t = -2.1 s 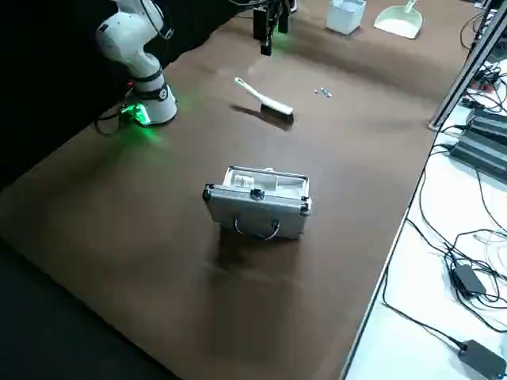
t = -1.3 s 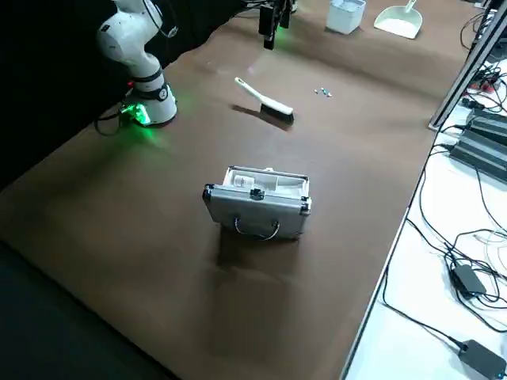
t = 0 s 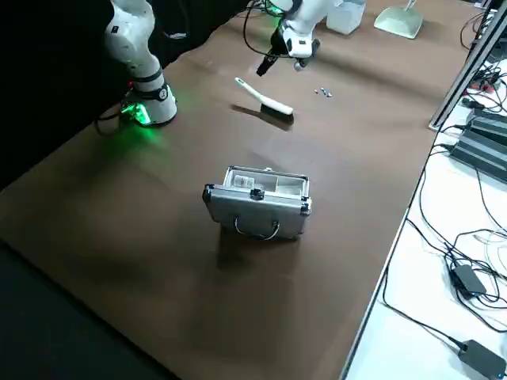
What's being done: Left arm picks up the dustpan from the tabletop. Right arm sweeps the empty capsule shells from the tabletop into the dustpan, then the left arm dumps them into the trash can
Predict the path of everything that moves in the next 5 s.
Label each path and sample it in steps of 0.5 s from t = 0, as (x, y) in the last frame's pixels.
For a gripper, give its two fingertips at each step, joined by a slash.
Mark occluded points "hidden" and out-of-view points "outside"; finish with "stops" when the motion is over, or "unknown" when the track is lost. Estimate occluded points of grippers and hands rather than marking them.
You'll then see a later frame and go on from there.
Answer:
pale green dustpan: (399, 20) (399, 20) (399, 20) (399, 20) (399, 19) (399, 15) (399, 11) (393, 14) (381, 25) (368, 35) (361, 42)
robot's left gripper: outside outside outside outside (415, 0)/outside outside outside outside outside (394, 12)/(388, 10) (385, 18)/(379, 16)
robot's right gripper: (260, 74)/(271, 60) (262, 89)/(272, 78) (252, 95)/(261, 85) (249, 96)/(256, 88) (249, 99)/(255, 92) (249, 99)/(256, 92) (249, 100)/(257, 91) (252, 94)/(260, 85) (247, 98)/(255, 89) stops

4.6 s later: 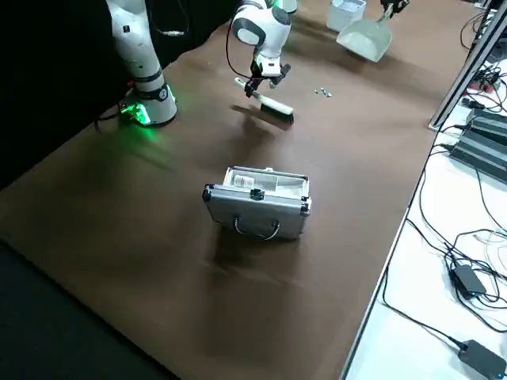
white hand brush: (267, 103) (268, 101) (271, 99) (285, 93) (299, 87) (310, 82) (313, 84) (316, 86) (319, 86) (321, 82) (323, 77)
pale green dustpan: (366, 37) (360, 43) (354, 49) (348, 56) (342, 64) (337, 71) stops
robot's left gripper: (392, 14)/(386, 11) (384, 19)/(378, 16) (379, 24)/(373, 22) (370, 30)/(364, 27) (362, 39)/(356, 36) (358, 45)/(352, 43) stops
robot's right gripper: (248, 96)/(254, 90) (249, 95)/(252, 92) (253, 94)/(256, 90) (274, 83)/(278, 80) (286, 76)/(289, 73) (290, 76)/(293, 73) (293, 81)/(296, 79) (298, 81)/(301, 79) (301, 82)/(304, 80) (301, 79)/(304, 77) (303, 72)/(306, 70)

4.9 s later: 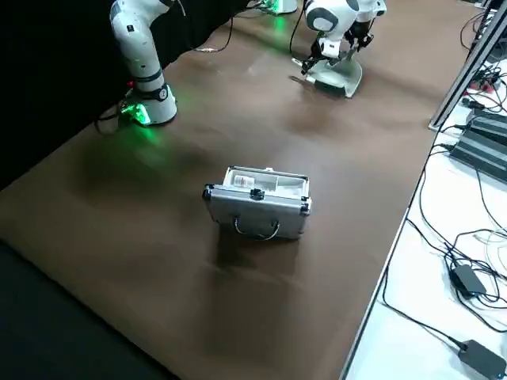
white hand brush: (322, 78) (323, 74) (324, 70) (328, 67) (332, 63) (336, 60) (342, 55) (347, 49) stops
robot's right gripper: (303, 74)/(306, 72) (304, 70)/(307, 68) (305, 64)/(308, 61) (309, 60)/(312, 57) (314, 56)/(318, 53) (317, 51)/(321, 48) (318, 42)/(322, 38) (323, 35)/(327, 31) (322, 41)/(325, 37) (322, 48)/(326, 44) (322, 47)/(325, 43)

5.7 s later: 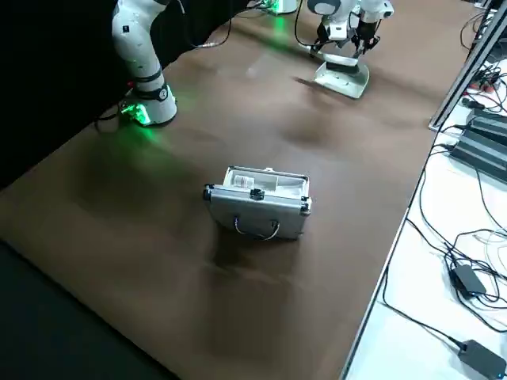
white hand brush: (334, 60) (326, 59) (317, 59) (309, 58) (313, 62) (316, 66) (311, 74) (291, 85) (271, 97) (261, 104) (261, 104)
pale green dustpan: (343, 75) (343, 75) (343, 75) (343, 75) (348, 68) (352, 62) (360, 50) (373, 31) (387, 12) (394, 2) hidden
small capsule shell: (348, 80) (348, 80) (348, 80) (348, 79) (351, 73) (354, 66) (356, 62) hidden hidden hidden hidden
small capsule shell: (346, 84) (346, 84) (346, 84) (346, 83) (349, 76) (352, 69) (353, 65) hidden hidden hidden hidden
robot's left gripper: (365, 50)/(359, 48) (365, 50)/(359, 48) (365, 50)/(359, 48) (365, 50)/(359, 48) (366, 50)/(359, 48) (369, 49)/(363, 47) (379, 36)/(373, 34) (391, 21)/(384, 18) (404, 8)/(397, 5) outside outside
robot's right gripper: (312, 57)/(314, 54) (303, 55)/(306, 52) (294, 55)/(297, 52) (290, 51)/(292, 48) (287, 44)/(289, 41) (297, 45)/(299, 41) (290, 69)/(293, 65) (251, 99)/(253, 94) (238, 96)/(241, 92) (244, 96)/(247, 92) (243, 96)/(246, 93)

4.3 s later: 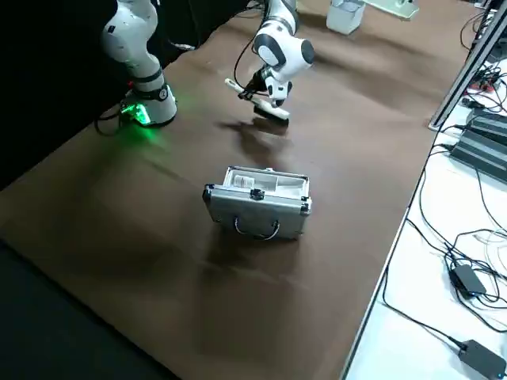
pale green dustpan: (394, 2) hidden hidden hidden hidden hidden hidden hidden hidden hidden (365, 0)
robot's left gripper: (410, 1)/outside outside outside outside outside outside outside outside outside stops
robot's right gripper: (240, 97)/(243, 92) (245, 95)/(248, 91) (242, 99)/(245, 95) (241, 99)/(247, 92) (248, 88)/(258, 75) (278, 87)/(294, 71) (287, 84)/(304, 64) (291, 42)/(309, 23) (289, 31)/(306, 13) (294, 36)/(310, 18) (299, 31)/(313, 14)

